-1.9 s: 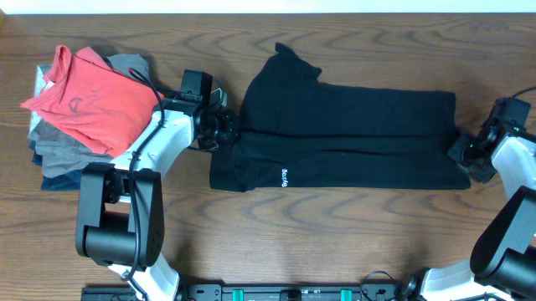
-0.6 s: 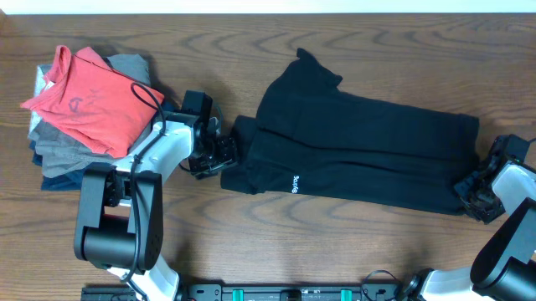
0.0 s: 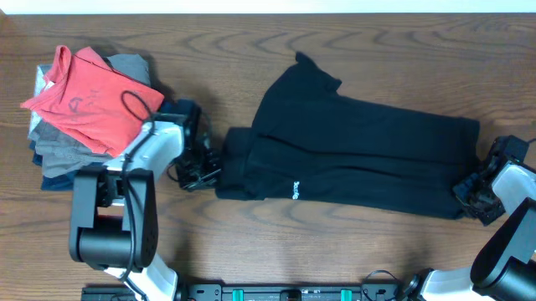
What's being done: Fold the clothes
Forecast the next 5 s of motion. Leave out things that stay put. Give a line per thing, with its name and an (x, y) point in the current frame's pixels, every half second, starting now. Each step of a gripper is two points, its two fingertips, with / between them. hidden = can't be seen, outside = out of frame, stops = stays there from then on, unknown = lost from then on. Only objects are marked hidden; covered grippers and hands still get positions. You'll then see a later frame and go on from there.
black polo shirt: (343, 152) (338, 158) (339, 159) (339, 159) (339, 159) (339, 159) (339, 159) (339, 160) (339, 161) (339, 161) (341, 172)
robot's left gripper: (217, 186)/(218, 186) (210, 197)/(211, 196) (190, 139)/(224, 128) (233, 80)/(268, 79) (269, 66)/(300, 71) (291, 69)/(308, 72) (298, 77)/(299, 77) (294, 86)/(295, 85) (293, 90)/(294, 90) (293, 91)/(293, 91) (281, 116)/(282, 116)
robot's right gripper: (470, 212)/(471, 213) (468, 212)/(473, 217) (470, 144)/(495, 172) (455, 146)/(480, 172) (454, 146)/(479, 172) (454, 147)/(479, 171) (459, 126)/(485, 149) (448, 121)/(473, 140) (456, 118)/(477, 135) (462, 124)/(462, 124) (469, 144)/(471, 146)

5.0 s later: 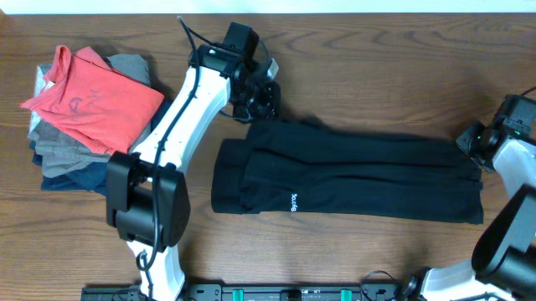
black polo shirt: (341, 172) (338, 179) (337, 183) (337, 183) (337, 183) (342, 182) (347, 181) (351, 180) (339, 178) (335, 178) (333, 178)
robot's left gripper: (280, 119)/(281, 119) (269, 153)/(269, 153) (271, 173)/(271, 173) (259, 191)/(263, 192) (247, 194)/(268, 195) (246, 186)/(267, 188) (247, 166)/(268, 169) (228, 161)/(249, 160) (226, 160)/(247, 159) stops
robot's right gripper: (471, 146)/(473, 147) (478, 184)/(479, 184) (482, 190)/(483, 191) (490, 195)/(496, 201) (468, 190)/(490, 207) (462, 191)/(490, 210) (464, 190)/(466, 191) (489, 171)/(489, 171) (438, 149)/(438, 149) (383, 167)/(387, 168) (357, 161)/(380, 166)

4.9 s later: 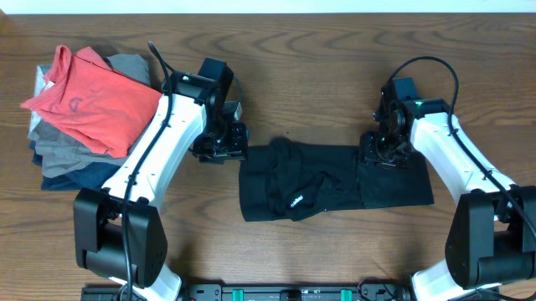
black polo shirt: (333, 178) (333, 178) (333, 178) (329, 178) (325, 178) (293, 174) (256, 168) (286, 172) (296, 172) stops
robot's left gripper: (225, 160)/(247, 159) (233, 173)/(263, 173) (256, 177)/(288, 184) (251, 181)/(284, 187) (270, 190)/(274, 190) (215, 175)/(216, 175) (213, 151)/(214, 151) (305, 157)/(308, 157) (322, 170)/(327, 172) (314, 147)/(337, 158) (234, 122)/(260, 124)
robot's right gripper: (359, 161)/(382, 166) (358, 158)/(380, 163) (359, 157)/(382, 162) (359, 159)/(382, 164) (359, 159)/(382, 164) (387, 162)/(412, 168) (405, 165)/(430, 174) (405, 166)/(431, 175) (405, 168)/(431, 177) (382, 161)/(407, 169) (329, 165)/(350, 162)

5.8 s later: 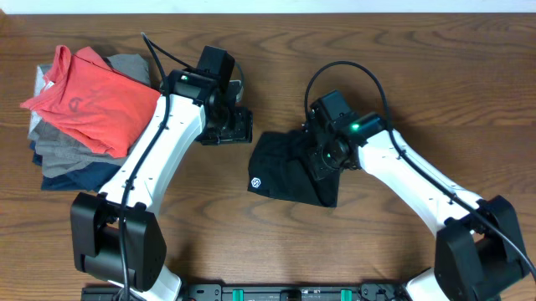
black polo shirt: (295, 168) (302, 169) (317, 170) (317, 170) (318, 173) (323, 179) (322, 185) (314, 187) (312, 188) (317, 182) (325, 171)
robot's left gripper: (227, 138)/(252, 137) (227, 139)/(251, 138) (225, 143)/(252, 142) (242, 141)/(271, 143) (244, 141)/(274, 144) (265, 151)/(294, 157) (268, 170)/(296, 176) (253, 199)/(282, 200) (255, 147)/(291, 149) (260, 166)/(295, 169) (262, 195)/(293, 197)
robot's right gripper: (312, 168)/(329, 162) (365, 174)/(365, 174) (379, 182)/(395, 184) (336, 167)/(351, 168) (327, 191)/(327, 191) (360, 219)/(364, 219) (367, 184)/(372, 185) (368, 165)/(380, 166) (333, 187)/(345, 188) (313, 211)/(324, 210) (346, 156)/(363, 158)

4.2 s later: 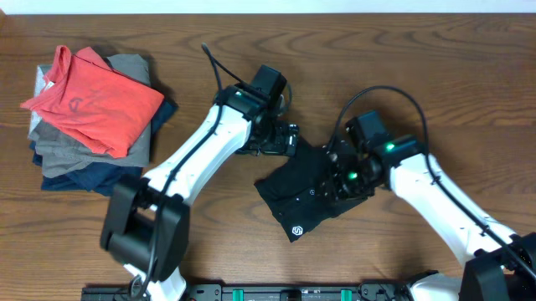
black polo shirt: (312, 188) (320, 178) (324, 172) (321, 173) (319, 172) (317, 172) (265, 151) (178, 117) (108, 89) (102, 89) (102, 89)
robot's left gripper: (259, 148)/(295, 151) (257, 181)/(291, 183) (261, 192)/(292, 192) (265, 156)/(302, 150) (272, 162)/(305, 156) (311, 164)/(312, 164) (211, 92)/(213, 92) (85, 77)/(91, 72) (60, 103)/(83, 74) (179, 106)/(213, 96) (184, 184)/(225, 179)
robot's right gripper: (316, 198)/(328, 197) (326, 202)/(340, 202) (343, 161)/(366, 162) (348, 175)/(375, 176) (348, 175)/(376, 176) (350, 177)/(378, 178) (371, 182)/(400, 186) (372, 184)/(401, 188) (370, 184)/(400, 189) (351, 173)/(387, 179) (355, 181)/(394, 186)

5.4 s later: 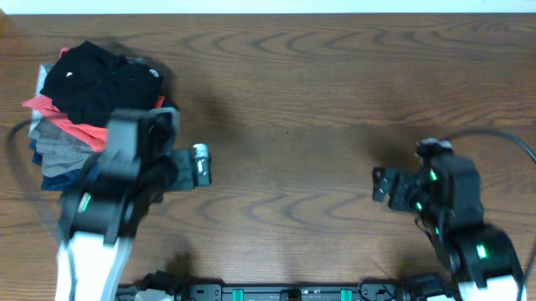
robot's left gripper: (163, 159)/(209, 157) (146, 169)/(197, 170) (146, 169)/(197, 170) (147, 170)/(197, 170) (147, 170)/(197, 170) (147, 170)/(197, 170) (147, 170)/(197, 170) (147, 170)/(197, 170) (145, 174)/(195, 174) (143, 190)/(189, 187) (145, 168)/(188, 165)
robot's right gripper: (377, 171)/(419, 179) (395, 181)/(436, 193) (395, 181)/(436, 194) (402, 186)/(445, 198) (412, 172)/(460, 176) (394, 166)/(438, 168) (390, 167)/(433, 168) stops

